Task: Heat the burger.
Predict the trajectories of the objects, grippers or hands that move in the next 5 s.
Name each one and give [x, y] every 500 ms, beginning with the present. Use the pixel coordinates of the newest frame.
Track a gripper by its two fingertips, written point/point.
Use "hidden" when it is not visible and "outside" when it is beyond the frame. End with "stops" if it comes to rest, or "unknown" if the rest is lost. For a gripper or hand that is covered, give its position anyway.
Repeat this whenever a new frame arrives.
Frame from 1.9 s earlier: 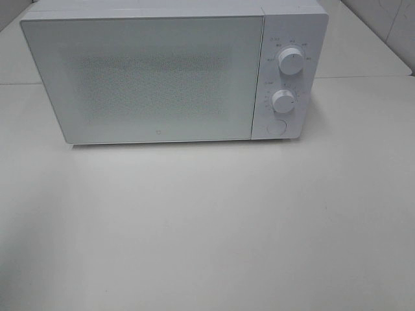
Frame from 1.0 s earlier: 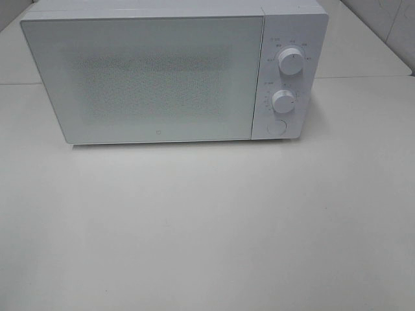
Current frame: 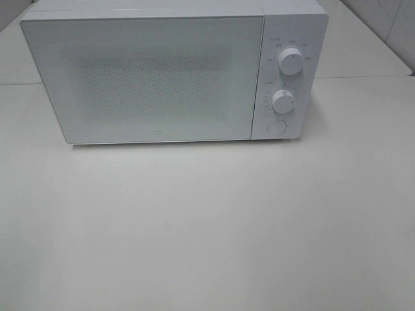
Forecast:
black robot gripper: outside outside outside [406, 50]/[397, 23] [358, 65]/[355, 40] [319, 89]/[322, 63] [285, 113]/[294, 85] [264, 126]/[277, 98] [262, 122]/[275, 96] [259, 121]/[273, 97] [254, 128]/[268, 105]

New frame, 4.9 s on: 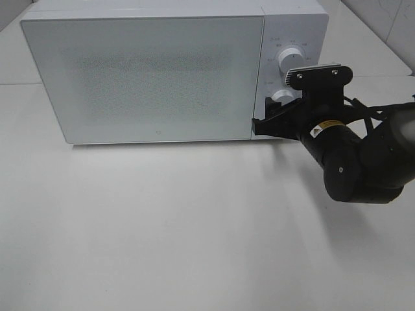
black robot gripper: [255, 127]/[268, 104] [252, 133]/[266, 110] [247, 134]/[260, 109] [251, 131]/[272, 105] [253, 118]/[274, 101] [259, 105]/[277, 101] [277, 95]/[284, 115] [280, 92]/[283, 117] [279, 88]/[283, 121] [275, 96]/[282, 132] [246, 109]/[256, 122]

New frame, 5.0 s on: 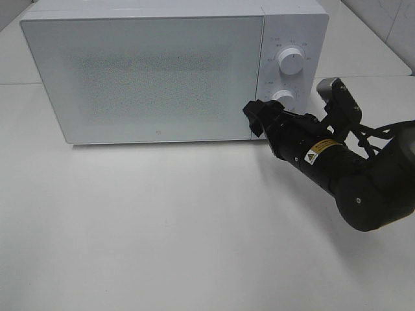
black robot gripper: [246, 109]/[256, 122] [233, 137]/[233, 115] [238, 144]/[237, 129] [288, 128]/[292, 134] [337, 113]/[346, 139] outside outside outside outside outside outside

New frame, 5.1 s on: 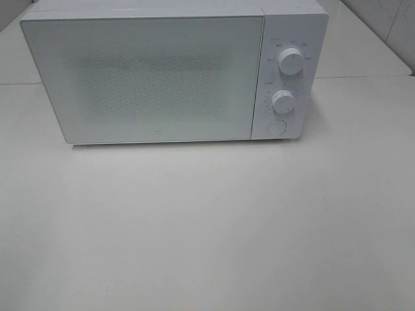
black robot gripper: outside outside outside outside [353, 61]/[372, 38] [340, 86]/[358, 62] [320, 140]/[331, 111] [315, 128]/[322, 118] [315, 114]/[319, 109] [305, 110]/[308, 105] [288, 115]/[290, 112]

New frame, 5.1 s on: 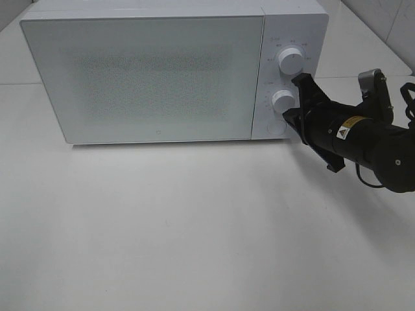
white microwave door: [150, 79] [150, 79] [150, 79] [150, 79] [150, 87] [127, 123] [83, 154] [59, 166] [55, 166] stops
black robot gripper: [284, 116]/[286, 113] [282, 131]/[285, 128] [276, 129]/[278, 126] [270, 129]/[272, 125] [267, 129]/[270, 125] [267, 129]/[270, 125] [269, 131]/[271, 127] [266, 138]/[269, 132] [260, 159]/[264, 137] [261, 169]/[263, 141] [267, 167]/[265, 144]

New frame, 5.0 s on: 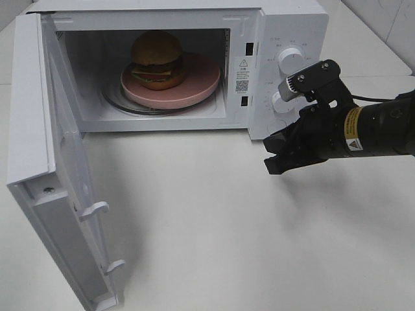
black robot gripper: [267, 167]/[265, 144] [279, 177]/[278, 155] [301, 178]/[314, 157] [297, 179]/[332, 178] [267, 178]/[292, 175] [211, 149]/[232, 157] [178, 141]/[200, 156] [175, 134]/[194, 149] [172, 127]/[188, 142] [171, 119]/[184, 135] [174, 110]/[189, 128]

